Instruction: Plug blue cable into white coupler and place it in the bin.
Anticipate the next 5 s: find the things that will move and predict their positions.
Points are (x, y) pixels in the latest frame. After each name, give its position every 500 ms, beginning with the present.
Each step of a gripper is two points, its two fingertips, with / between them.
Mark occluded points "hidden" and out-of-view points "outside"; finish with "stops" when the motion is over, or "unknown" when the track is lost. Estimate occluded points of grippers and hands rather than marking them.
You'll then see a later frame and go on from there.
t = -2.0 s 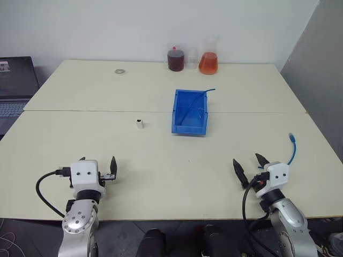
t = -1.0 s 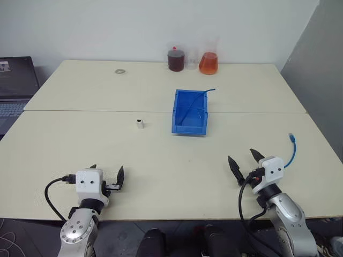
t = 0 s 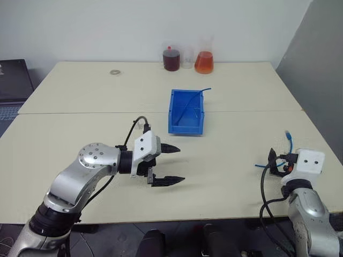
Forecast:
blue ethernet cable: (282, 154) (283, 155) (284, 154) (267, 158) (219, 169) (187, 171) (186, 173) (186, 172) (188, 172) (193, 170) (212, 158)
left gripper: (181, 150)/(185, 178) (184, 148)/(186, 177) (182, 149)/(185, 176) (162, 156)/(169, 180) (127, 170)/(137, 189) (119, 170)/(130, 189) (126, 166)/(137, 186) (139, 167)/(148, 186) (150, 163)/(157, 179) (161, 169)/(162, 174) (173, 161)/(174, 164)
right gripper: (272, 148)/(298, 149) (285, 148)/(307, 149) (286, 145)/(295, 144) (258, 150)/(260, 147) (196, 164)/(196, 160) (168, 167)/(167, 162) (172, 173)/(169, 155) (191, 191)/(187, 163) (188, 188)/(188, 160) (189, 187)/(190, 159) (194, 186)/(196, 158)

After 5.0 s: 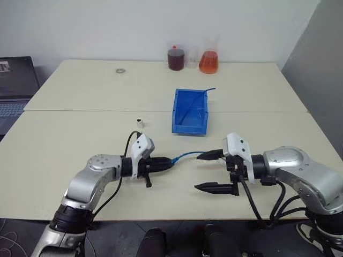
blue ethernet cable: (212, 158) (224, 145) (222, 142) (217, 145) (218, 149) (219, 152) (223, 148) (227, 147) stops
left gripper: (173, 161)/(174, 164) (185, 152)/(186, 156) (183, 152)/(184, 156) (182, 157)/(182, 161) (182, 161)/(182, 165) (182, 163)/(183, 170) (161, 153)/(170, 164) (129, 135)/(150, 144) (117, 130)/(142, 131) (123, 128)/(146, 129) (128, 125)/(146, 126)
right gripper: (194, 186)/(196, 158) (191, 182)/(197, 161) (184, 166)/(190, 149) (179, 163)/(184, 149) (179, 164)/(182, 155) (180, 165)/(180, 161) (187, 159)/(188, 155) (192, 156)/(193, 152) stops

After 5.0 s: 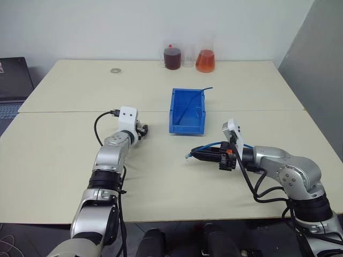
blue ethernet cable: (225, 146) (225, 145) (227, 144) (223, 147) (216, 151) (208, 156) (203, 157) (200, 156) (199, 154) (200, 152) (204, 146)
white coupler: (137, 124) (137, 124) (139, 132) (155, 152) (166, 171) (171, 179) (171, 180) (171, 180) (171, 179) (171, 176) (172, 169)
left gripper: (128, 125)/(146, 126) (133, 125)/(141, 126) (136, 132)/(144, 134) (154, 151)/(160, 157) (167, 169)/(170, 178) (172, 176)/(174, 186) (172, 177)/(174, 187) (172, 177)/(174, 187) (169, 176)/(171, 188) (163, 176)/(165, 191) (153, 173)/(158, 190)
right gripper: (190, 154)/(191, 150) (191, 154)/(192, 149) (192, 152)/(193, 148) (188, 160)/(189, 155) (181, 168)/(182, 162) (174, 174)/(175, 169) (171, 176)/(172, 171) (169, 176)/(171, 172) (169, 175)/(170, 170) (169, 171)/(170, 166) (171, 162)/(173, 157)

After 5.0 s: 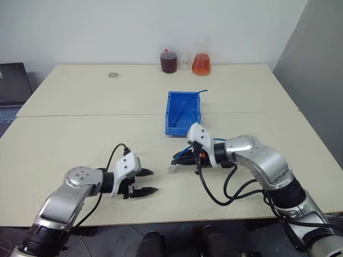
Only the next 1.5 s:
blue ethernet cable: (204, 146) (201, 130) (197, 114) (193, 102)
white coupler: (172, 169) (176, 151) (181, 133) (185, 120)
left gripper: (153, 173)/(158, 190) (153, 153)/(162, 169) (152, 133)/(165, 148) (148, 117)/(166, 130)
right gripper: (171, 162)/(173, 157) (180, 142)/(184, 135) (188, 122)/(196, 114) (201, 101)/(211, 91)

